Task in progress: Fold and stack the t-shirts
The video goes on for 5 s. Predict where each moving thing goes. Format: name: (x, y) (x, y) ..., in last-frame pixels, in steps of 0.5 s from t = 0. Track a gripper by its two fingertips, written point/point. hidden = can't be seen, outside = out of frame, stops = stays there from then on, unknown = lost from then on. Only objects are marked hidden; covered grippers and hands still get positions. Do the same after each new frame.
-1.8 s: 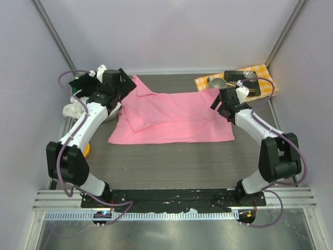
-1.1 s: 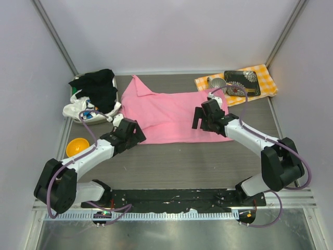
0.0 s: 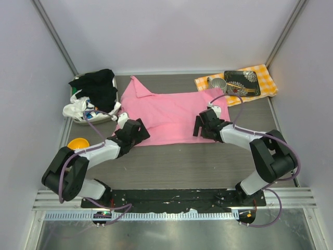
pink t-shirt: (170, 117) (171, 121) (171, 126) (172, 129) stops
robot's left gripper: (133, 140)/(147, 132) (130, 156)/(145, 149) (132, 155)/(149, 148) (105, 121)/(121, 109) (92, 129)/(105, 115) (89, 132)/(100, 116) (88, 132)/(99, 116) (88, 132)/(99, 116) (89, 131)/(100, 116) (92, 132)/(103, 117) (117, 132)/(131, 121)
robot's right gripper: (197, 133)/(213, 136) (199, 146)/(215, 150) (195, 146)/(212, 147) (159, 138)/(174, 130) (141, 143)/(150, 129) (140, 145)/(145, 132) (136, 142)/(139, 132) (138, 139)/(138, 139) (144, 128)/(144, 128) (149, 121)/(162, 111) (148, 111)/(164, 103)

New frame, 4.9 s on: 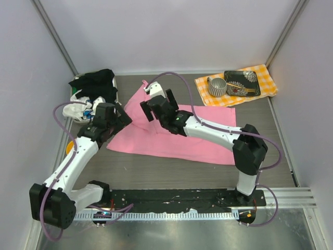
robot's left gripper: (115, 129)/(129, 119) (123, 137)/(135, 126) (122, 141)/(133, 130) (121, 144)/(133, 133) (121, 144)/(132, 133) (121, 144)/(132, 133) (121, 145)/(132, 133) (121, 144)/(132, 133) (120, 145)/(132, 134) (117, 150)/(129, 138) (128, 148)/(142, 138)
robot's right gripper: (151, 110)/(168, 102) (143, 118)/(158, 112) (138, 118)/(148, 115) (142, 118)/(152, 115) (145, 121)/(153, 118) (148, 120)/(150, 120) (151, 119)/(151, 119) (158, 117)/(158, 117) (156, 118)/(166, 116) (178, 121)/(195, 119) (192, 140)/(208, 140)

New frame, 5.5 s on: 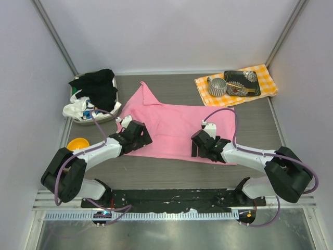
pink t-shirt: (172, 131) (173, 132) (172, 139) (171, 146) (171, 153) stops
robot's left gripper: (134, 147)/(150, 140) (137, 154)/(153, 147) (141, 165)/(158, 158) (141, 177)/(158, 171) (140, 162)/(159, 155) (128, 145)/(147, 138) (130, 144)/(149, 137) (130, 143)/(149, 136) (128, 142)/(146, 135) (125, 119)/(142, 112) (124, 111)/(134, 106)
robot's right gripper: (195, 152)/(210, 152) (196, 152)/(210, 154) (192, 166)/(207, 168) (192, 175)/(208, 176) (182, 162)/(199, 163) (193, 162)/(210, 164) (200, 165)/(216, 167) (202, 160)/(219, 165) (209, 155)/(225, 161) (193, 123)/(211, 127) (179, 117)/(195, 117)

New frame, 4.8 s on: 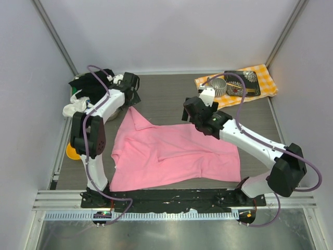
robot's left gripper: (122, 109)/(135, 103) (120, 113)/(131, 105) (106, 111)/(116, 97) (104, 116)/(113, 101) (104, 115)/(113, 101) (103, 115)/(113, 101) (103, 115)/(113, 101) (103, 116)/(113, 101) (103, 115)/(113, 102) (119, 101)/(131, 89) (133, 99)/(145, 90)
robot's right gripper: (188, 113)/(205, 116) (153, 123)/(165, 118) (141, 129)/(148, 121) (139, 131)/(144, 124) (136, 134)/(141, 127) (137, 130)/(141, 124) (139, 129)/(140, 126) (140, 124)/(140, 124) (156, 105)/(163, 101) (159, 104)/(174, 98) (181, 96)/(201, 94)

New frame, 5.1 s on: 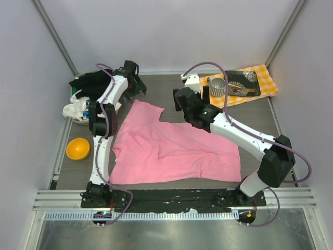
robot's left gripper: (133, 102)/(144, 94) (135, 103)/(143, 97) (136, 103)/(142, 99) (136, 103)/(138, 102) (135, 108)/(135, 108) (133, 105)/(133, 105) (134, 105)/(135, 105) (135, 108)/(135, 108) (134, 108)/(134, 108) (134, 110)/(134, 110) (132, 107)/(132, 107)
robot's right gripper: (183, 100)/(203, 99) (189, 113)/(208, 112) (192, 112)/(211, 111) (192, 113)/(211, 113) (218, 115)/(235, 121) (225, 126)/(241, 134) (225, 121)/(239, 129) (231, 120)/(239, 126) (229, 118)/(235, 123) (230, 121)/(231, 122) (232, 123)/(232, 123)

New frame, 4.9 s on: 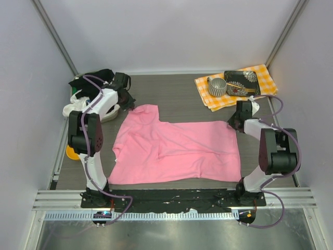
pink t-shirt: (172, 149) (172, 150) (174, 155) (174, 159) (174, 160) (173, 161) (173, 161) (173, 161) (173, 161) (173, 154) (176, 141)
robot's left gripper: (133, 108)/(133, 108) (123, 106)/(124, 106) (119, 130)/(119, 130) (115, 144)/(116, 144) (114, 153)/(115, 153) (110, 156)/(118, 150) (115, 150)/(128, 139) (131, 148)/(146, 139) (133, 146)/(148, 137) (133, 143)/(148, 134) (135, 128)/(149, 120)
robot's right gripper: (231, 123)/(231, 123) (231, 122)/(231, 122) (235, 129)/(235, 129) (236, 145)/(236, 145) (234, 153)/(234, 153) (231, 147)/(247, 159) (216, 136)/(231, 145) (207, 136)/(222, 145) (207, 143)/(222, 152) (202, 129)/(216, 137) (208, 117)/(221, 125)

